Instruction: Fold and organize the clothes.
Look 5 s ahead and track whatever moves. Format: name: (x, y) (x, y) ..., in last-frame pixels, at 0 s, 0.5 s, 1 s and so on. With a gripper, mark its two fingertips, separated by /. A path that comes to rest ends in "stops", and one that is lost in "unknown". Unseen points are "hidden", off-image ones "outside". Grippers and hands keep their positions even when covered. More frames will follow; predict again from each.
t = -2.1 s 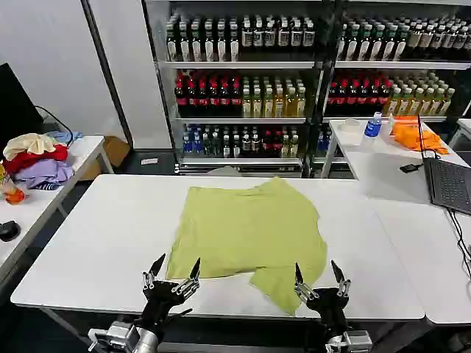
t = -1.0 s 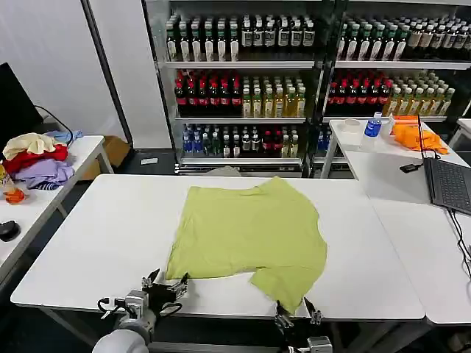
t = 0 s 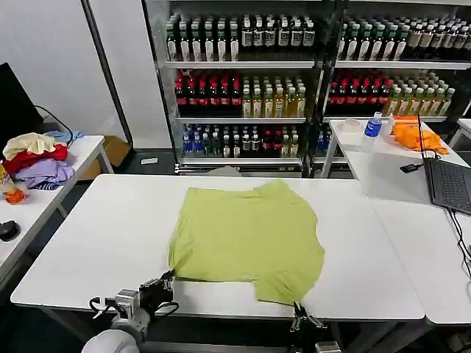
lime green T-shirt: (250, 238) (250, 236) (249, 228) (247, 226) (247, 226) (247, 226) (247, 226) (248, 227) (251, 237) (252, 253) (252, 256)
robot's left gripper: (174, 273)/(174, 273) (173, 265)/(173, 265) (175, 249)/(176, 249) (182, 240)/(184, 240) (177, 235)/(199, 240) (175, 240)/(191, 243) (181, 246)/(181, 246) (179, 250)/(180, 250) (178, 256)/(179, 256) (163, 275)/(188, 280) (154, 259)/(180, 265)
robot's right gripper: (298, 297)/(298, 297) (311, 267)/(311, 267) (306, 233)/(306, 233) (300, 217)/(307, 215) (290, 223)/(314, 214) (304, 237)/(328, 230) (313, 250)/(313, 250) (314, 255)/(314, 255) (318, 265)/(318, 265) (314, 281)/(341, 275) (312, 237)/(338, 233)

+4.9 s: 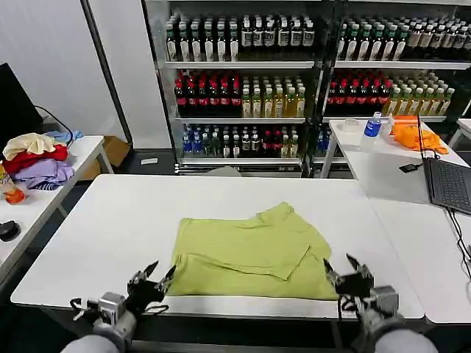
robot's left gripper: (154, 264)/(181, 270) (162, 229)/(185, 233) (174, 216)/(196, 219) (188, 221)/(188, 221) stops
robot's right gripper: (315, 244)/(341, 239) (293, 206)/(316, 203) (283, 203)/(304, 200) (293, 207)/(293, 207) (294, 207)/(294, 207) (297, 202)/(297, 202) (287, 202)/(309, 200) (292, 206)/(292, 206) (290, 208)/(290, 208) (293, 204)/(293, 204) (301, 204)/(301, 204)

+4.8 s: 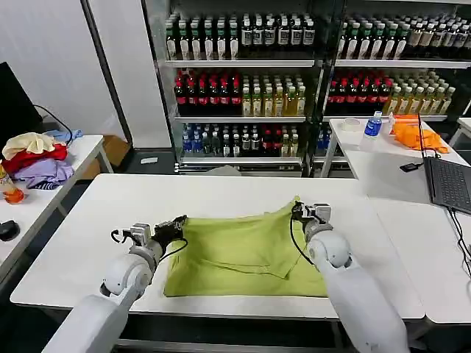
lime green T-shirt: (252, 254) (252, 259) (252, 265) (254, 269) (254, 269) (254, 269) (246, 268) (226, 265) (177, 258) (190, 258) (203, 258)
robot's left gripper: (186, 218)/(186, 218) (190, 226)/(190, 226) (188, 240)/(188, 240) (176, 246)/(199, 251) (174, 252)/(198, 256) (188, 262)/(188, 262) (189, 263)/(189, 263) (165, 251)/(165, 251) (108, 232)/(109, 232) (160, 227)/(161, 226) (202, 238)/(221, 231)
robot's right gripper: (298, 200)/(298, 200) (309, 214)/(309, 214) (317, 244)/(317, 244) (304, 262)/(329, 259) (309, 267)/(335, 263) (311, 270)/(339, 266) (311, 270)/(339, 266) (312, 267)/(339, 264) (311, 266)/(339, 263) (312, 271)/(339, 267) (313, 272)/(340, 268)

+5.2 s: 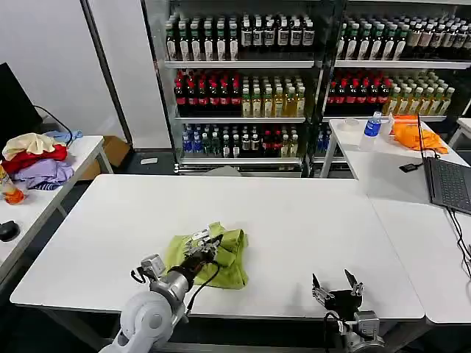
lime green T-shirt: (205, 258) (205, 259) (205, 260) (205, 260) (206, 260) (202, 259) (129, 247) (90, 246) (135, 252) (180, 246) (224, 239)
robot's left gripper: (210, 241)/(229, 236) (208, 240)/(228, 235) (156, 247)/(177, 242) (168, 257)/(187, 251) (180, 257)/(180, 257) (179, 254)/(179, 253) (119, 236)/(120, 236) (79, 209)/(80, 209) (160, 247)/(160, 247) (207, 241)/(208, 241) (243, 220)/(265, 225)
robot's right gripper: (312, 272)/(339, 268) (311, 272)/(338, 269) (311, 271)/(339, 267) (313, 272)/(341, 268) (315, 272)/(343, 269) (316, 272)/(344, 268) (319, 264)/(348, 261) (321, 260)/(351, 258) (323, 263)/(353, 261) (322, 265)/(352, 263) (317, 261)/(347, 258)

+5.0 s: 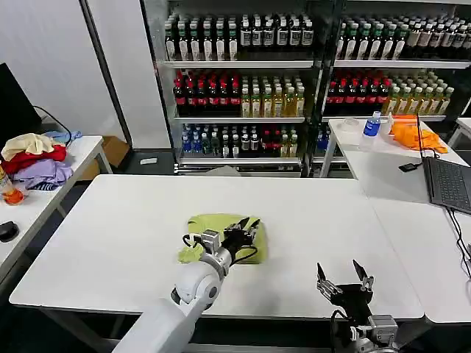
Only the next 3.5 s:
lime green T-shirt: (224, 239) (224, 239) (224, 239) (232, 238) (244, 235) (249, 234) (253, 234) (256, 233)
robot's left gripper: (243, 220)/(265, 225) (205, 208)/(228, 208) (143, 214)/(168, 212) (131, 218)/(157, 216) (133, 219)/(159, 217) (142, 219)/(168, 218) (150, 222)/(176, 223) (154, 225)/(181, 226)
robot's right gripper: (317, 261)/(347, 258) (295, 243)/(322, 241) (266, 223)/(266, 223) (255, 225)/(255, 225) (266, 222)/(266, 222) (283, 208)/(305, 208) (299, 210)/(324, 207) (307, 221)/(335, 218)

